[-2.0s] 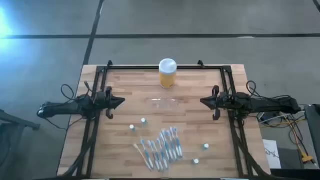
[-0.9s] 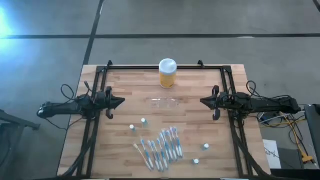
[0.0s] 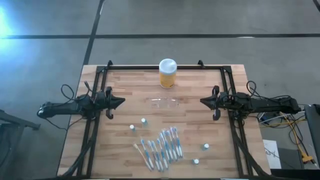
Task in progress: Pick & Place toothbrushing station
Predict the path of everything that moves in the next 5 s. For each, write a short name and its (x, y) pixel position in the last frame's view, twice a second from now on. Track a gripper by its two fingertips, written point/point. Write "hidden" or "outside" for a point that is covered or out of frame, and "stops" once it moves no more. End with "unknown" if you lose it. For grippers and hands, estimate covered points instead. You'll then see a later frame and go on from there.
robot's left gripper: (126, 100)/(126, 101) (126, 100)/(126, 101) (126, 100)/(126, 100) (121, 92)/(122, 93) (131, 95)/(131, 95) (139, 104)/(139, 108) (145, 113)/(144, 121) (145, 117)/(143, 125) (146, 118)/(143, 125) (145, 118)/(144, 124) (145, 119)/(144, 122)

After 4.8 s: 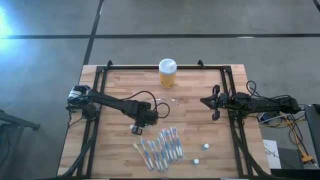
robot's left gripper: (145, 119)/(144, 123) (149, 115)/(148, 118) (159, 92)/(158, 95) (162, 93)/(161, 96) (162, 94)/(162, 97) (161, 96)/(161, 99) (161, 94)/(160, 100) (159, 88)/(158, 95) (139, 97)/(139, 98) (131, 114)/(131, 114) (129, 120)/(127, 123)

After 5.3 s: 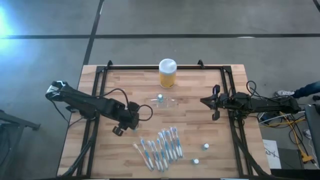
robot's left gripper: (135, 119)/(132, 125) (137, 123)/(132, 130) (136, 125)/(132, 131) (136, 125)/(131, 131) (136, 126)/(131, 131) (135, 126)/(131, 131) (135, 125)/(131, 130) (135, 127)/(132, 129) (143, 122)/(141, 125) (158, 97)/(158, 101) (162, 95)/(162, 98)

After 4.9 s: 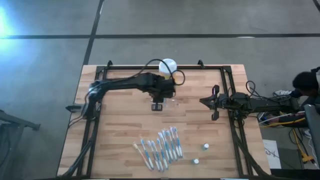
robot's left gripper: (161, 95)/(161, 98) (161, 94)/(161, 97) (161, 97)/(161, 100) (160, 99)/(160, 102) (160, 94)/(160, 101) (158, 94)/(158, 101) (150, 94)/(150, 95) (141, 92)/(141, 92) (141, 94)/(141, 94) (143, 95)/(143, 95) (146, 96)/(146, 96)
robot's right gripper: (199, 101)/(199, 100) (199, 101)/(199, 100) (199, 101)/(199, 100) (199, 101)/(199, 100) (199, 101)/(199, 100) (199, 101)/(199, 100) (199, 101)/(199, 100) (192, 104)/(192, 104) (179, 107)/(179, 107) (172, 109)/(172, 109) (174, 105)/(174, 104)

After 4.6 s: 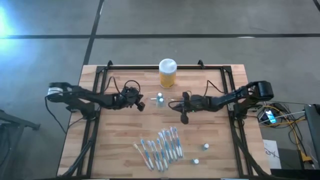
robot's left gripper: (143, 95)/(143, 95) (146, 97)/(146, 97) (148, 99)/(148, 99) (142, 96)/(142, 96) (141, 98)/(141, 99) (139, 106)/(139, 107) (139, 106)/(139, 106) (137, 108)/(137, 108) stops
robot's right gripper: (172, 108)/(172, 108) (174, 104)/(174, 104) (175, 103)/(175, 103) (177, 107)/(177, 107) (194, 115)/(194, 115) (209, 128)/(209, 125) (204, 148)/(205, 141) (210, 142)/(214, 137) (205, 148)/(212, 144) stops

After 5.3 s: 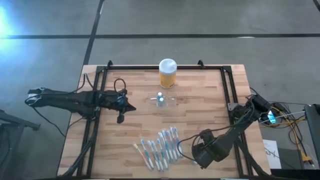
small blue bottle with white cap: hidden hidden hidden hidden hidden (194, 126) (178, 109) (167, 94) hidden hidden hidden
robot's right gripper: (204, 147)/(211, 145) (204, 148)/(210, 146) (204, 147)/(209, 145) (204, 148)/(206, 146) (202, 145)/(205, 143) (198, 132)/(200, 130) (180, 109)/(182, 107) (170, 93)/(172, 91) (166, 92)/(168, 90) stops

